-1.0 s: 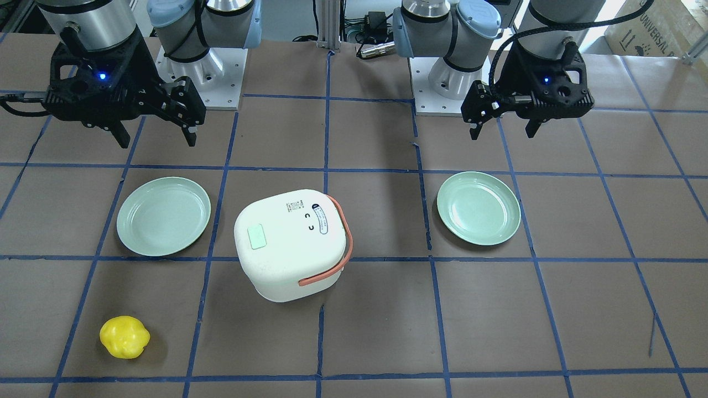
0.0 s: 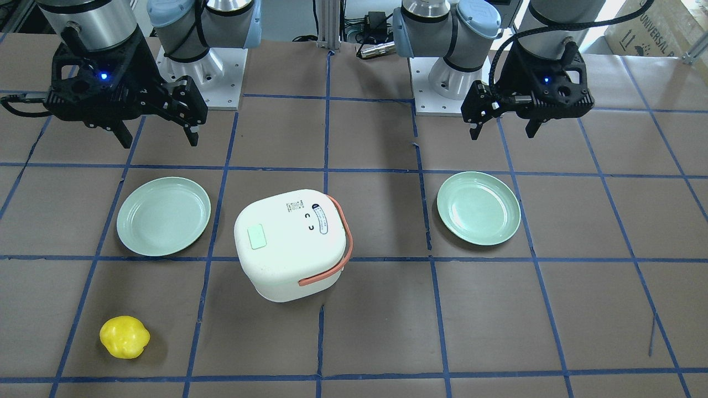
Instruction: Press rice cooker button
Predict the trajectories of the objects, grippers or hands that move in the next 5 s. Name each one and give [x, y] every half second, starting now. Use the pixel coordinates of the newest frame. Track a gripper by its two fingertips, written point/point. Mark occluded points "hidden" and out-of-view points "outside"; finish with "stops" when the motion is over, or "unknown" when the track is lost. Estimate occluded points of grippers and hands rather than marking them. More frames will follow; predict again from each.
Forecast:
robot's right gripper: [193, 143]/[132, 146] [189, 147]/[142, 150] [198, 163]/[197, 163] [223, 187]/[223, 187] [243, 218]/[242, 218] [249, 233]/[248, 233] [253, 238]/[253, 238] [260, 231]/[259, 231] stops

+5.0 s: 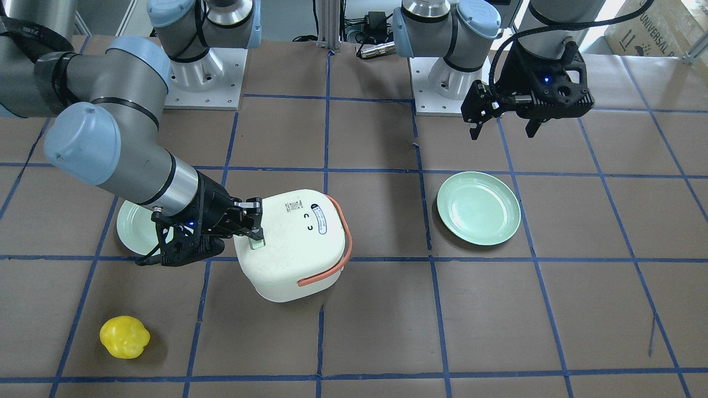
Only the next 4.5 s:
robot's right gripper: [261, 233]/[261, 233] [260, 231]/[259, 231] [253, 199]/[253, 199] [233, 171]/[220, 174] [196, 153]/[142, 156] [190, 146]/[131, 148] [188, 157]/[128, 159] [193, 149]/[135, 150] [195, 141]/[139, 143] [195, 139]/[139, 141]

